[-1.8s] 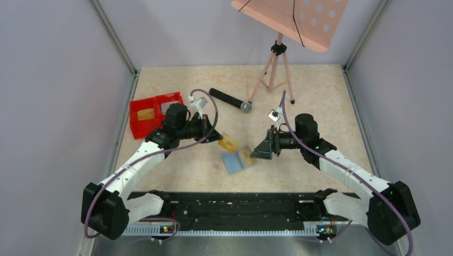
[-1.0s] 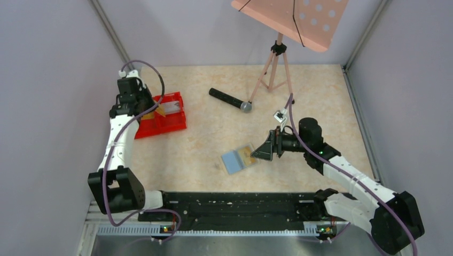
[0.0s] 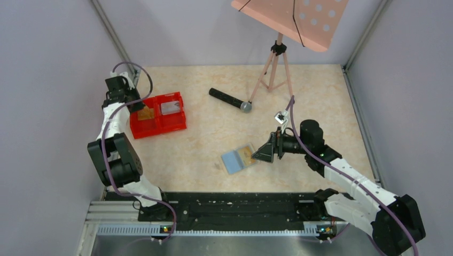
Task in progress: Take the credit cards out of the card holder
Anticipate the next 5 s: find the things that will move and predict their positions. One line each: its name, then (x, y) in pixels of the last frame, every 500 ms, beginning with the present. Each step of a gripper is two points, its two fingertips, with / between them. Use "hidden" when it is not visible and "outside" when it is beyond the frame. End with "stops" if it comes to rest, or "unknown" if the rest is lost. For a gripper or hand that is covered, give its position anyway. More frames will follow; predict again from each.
robot's left gripper: (142, 106)/(142, 106) (143, 106)/(143, 106) (144, 105)/(144, 105) (142, 104)/(144, 103) (137, 100)/(141, 98) (142, 98)/(145, 95) (179, 110)/(182, 108) (218, 145)/(222, 144) (224, 160)/(227, 160) (227, 163)/(230, 163) (223, 163)/(226, 162)
robot's right gripper: (252, 156)/(258, 150) (251, 156)/(258, 151) (250, 155)/(258, 150) (249, 152)/(257, 148) (249, 152)/(257, 148) (249, 149)/(260, 146) (252, 149)/(261, 149) (254, 152)/(262, 152) (253, 155)/(258, 155) (251, 154)/(256, 154) (253, 164)/(256, 164)

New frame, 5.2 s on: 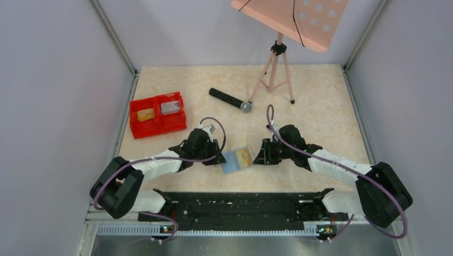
robot's left gripper: (223, 162)/(226, 161) (230, 157)/(233, 157) (230, 161)/(233, 160) (229, 162)/(232, 162) (231, 157)/(234, 157) (230, 161)/(233, 160) (231, 163)/(233, 162) (232, 163)/(234, 162) stops
robot's right gripper: (254, 162)/(257, 162) (248, 154)/(252, 154) (247, 158)/(251, 158) (248, 162)/(249, 162) (247, 164)/(248, 164) (247, 155)/(249, 155) (245, 158)/(247, 159) stops

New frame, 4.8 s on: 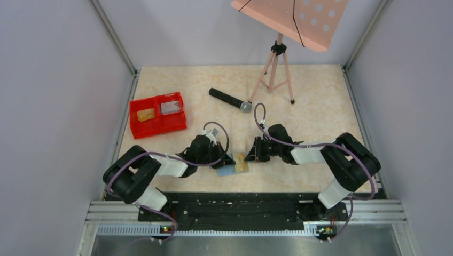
second gold credit card: (240, 162) (239, 163) (239, 163) (237, 162) (233, 162) (230, 162) (231, 164) (232, 166) (232, 162) (231, 149) (234, 139)
robot's left gripper: (235, 163)/(235, 163) (234, 163)/(234, 163) (234, 164)/(234, 164) (232, 163)/(232, 163) (228, 163)/(228, 163) (223, 164)/(223, 164) (223, 162)/(223, 162) (227, 167)/(227, 167) (228, 166)/(228, 166) (226, 147)/(230, 146) (226, 138)/(229, 137)
robot's right gripper: (245, 160)/(246, 160) (245, 161)/(246, 161) (245, 161)/(246, 161) (245, 161)/(246, 161) (246, 161)/(246, 161) (247, 160)/(249, 160) (242, 151)/(246, 149) (237, 160)/(239, 155) (234, 162)/(234, 162) (233, 144)/(233, 144) (239, 132)/(239, 132)

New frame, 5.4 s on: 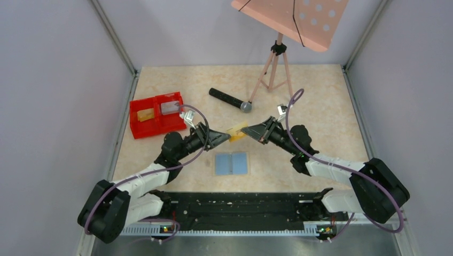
second gold credit card: (238, 132) (234, 131) (216, 124) (220, 136) (223, 142) (223, 141) (206, 130) (182, 121) (156, 117) (145, 114) (144, 113)
robot's left gripper: (228, 137)/(230, 135) (229, 134)/(229, 134) (209, 127)/(209, 127) (212, 139)/(212, 139) (214, 142)/(214, 142) (213, 138)/(214, 138) (211, 136)/(211, 136) (176, 120)/(176, 120) (149, 112)/(149, 112) (140, 111)/(140, 111) (140, 113)/(140, 113)
robot's right gripper: (243, 129)/(243, 129) (244, 128)/(244, 128) (244, 133)/(247, 134) (230, 135)/(234, 131) (229, 140)/(229, 139) (228, 137)/(228, 137) (229, 136)/(230, 136) (234, 134)/(237, 133) (237, 140)/(241, 138) (241, 142)/(246, 138) (241, 142)/(247, 138)

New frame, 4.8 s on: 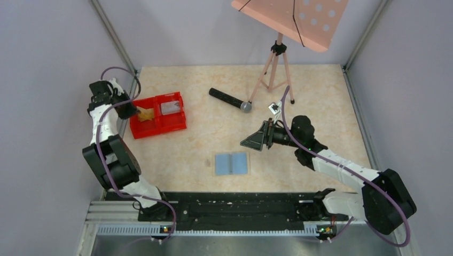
robot's left gripper: (139, 112)/(139, 112) (141, 110)/(141, 110) (143, 107)/(143, 107) (143, 107)/(143, 107) (142, 107)/(143, 106) (141, 106)/(143, 105) (139, 104)/(141, 102) (152, 107)/(154, 106) (155, 107)/(157, 106) (181, 113)/(184, 112) (207, 151)/(212, 151)
robot's right gripper: (241, 142)/(247, 138) (241, 142)/(248, 138) (241, 141)/(248, 137) (241, 140)/(248, 136) (240, 139)/(247, 136) (240, 140)/(247, 136) (240, 140)/(247, 136) (241, 138)/(250, 136) (243, 142)/(253, 142) (244, 143)/(254, 143) (242, 147)/(253, 148)

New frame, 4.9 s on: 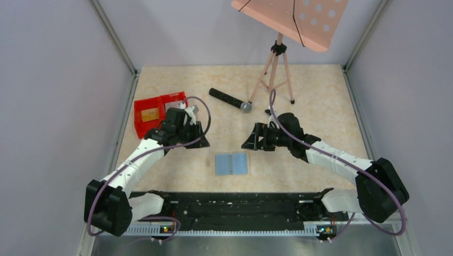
blue card holder: (231, 163) (231, 163) (231, 163) (231, 163) (231, 163) (231, 163) (233, 163) (236, 163) (240, 163) stops
robot's left gripper: (205, 145)/(209, 144) (212, 160)/(217, 160) (207, 162)/(214, 162) (203, 162)/(209, 163) (203, 160)/(211, 160) (200, 158)/(209, 159) (205, 161)/(213, 161) (210, 166)/(214, 166) (219, 163)/(219, 163) stops
robot's right gripper: (242, 146)/(253, 147) (244, 149)/(256, 149) (245, 149)/(257, 149) (245, 150)/(257, 150) (244, 150)/(257, 151) (244, 151)/(256, 151) (244, 151)/(256, 151) (244, 151)/(256, 151) (235, 153)/(248, 152) (230, 162)/(244, 161) (227, 165)/(241, 163)

